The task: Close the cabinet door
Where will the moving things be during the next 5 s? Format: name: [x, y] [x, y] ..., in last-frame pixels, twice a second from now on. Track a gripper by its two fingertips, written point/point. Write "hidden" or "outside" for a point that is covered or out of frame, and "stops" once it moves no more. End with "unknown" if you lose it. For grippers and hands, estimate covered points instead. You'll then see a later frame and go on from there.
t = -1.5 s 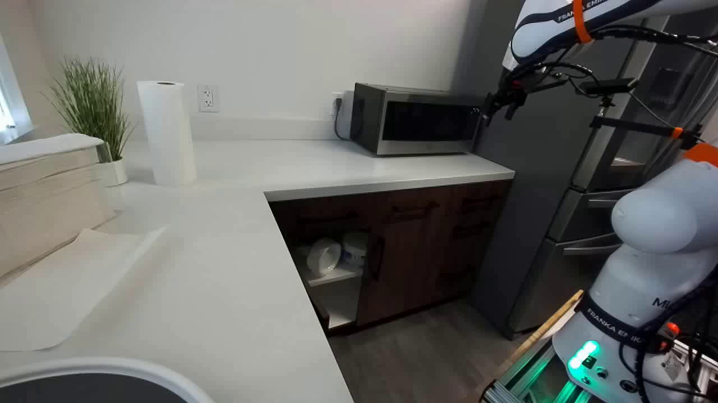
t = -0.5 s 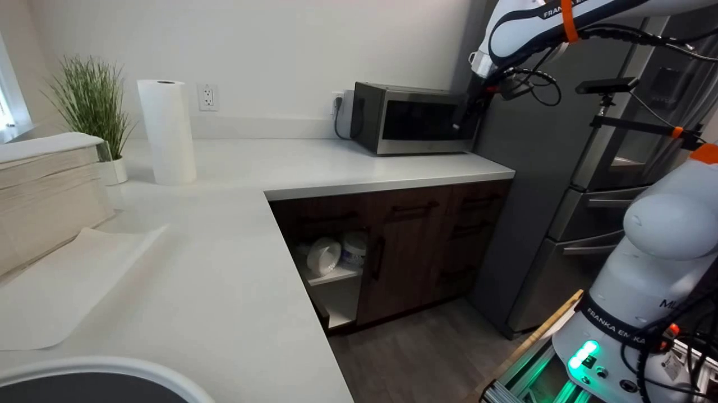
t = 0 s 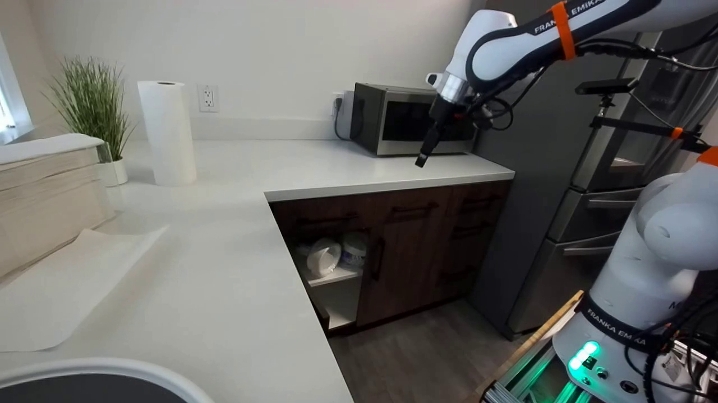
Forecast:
gripper: [425, 154]/[420, 165] [389, 191]/[394, 209] [370, 226]/[384, 249] [369, 230]/[382, 253] [352, 243]/[363, 267] [335, 255]/[347, 279] [325, 274]/[330, 288] [318, 278]/[319, 283] [316, 278]/[316, 278] [310, 280]/[310, 280] [306, 285]/[306, 285]

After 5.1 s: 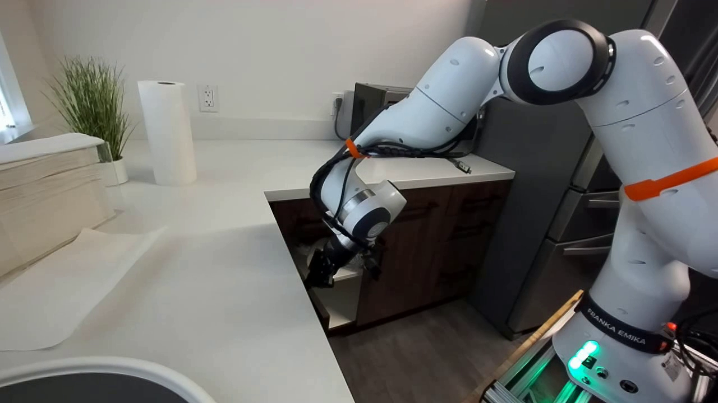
gripper: [304, 288]/[304, 288] [303, 297]/[303, 297] [303, 301]/[303, 302] [308, 299]/[308, 300] [321, 276]/[321, 276] [341, 266]/[341, 266] [349, 253]/[349, 253] [351, 255]/[351, 255] [358, 263]/[358, 263] stops

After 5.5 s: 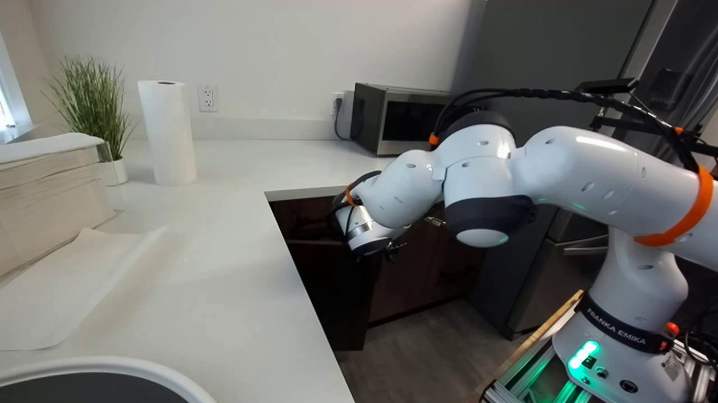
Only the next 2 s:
gripper: [350, 253]/[350, 253] [345, 245]/[345, 245] [355, 253]/[355, 255] [378, 248]/[382, 261] [402, 243]/[413, 258]

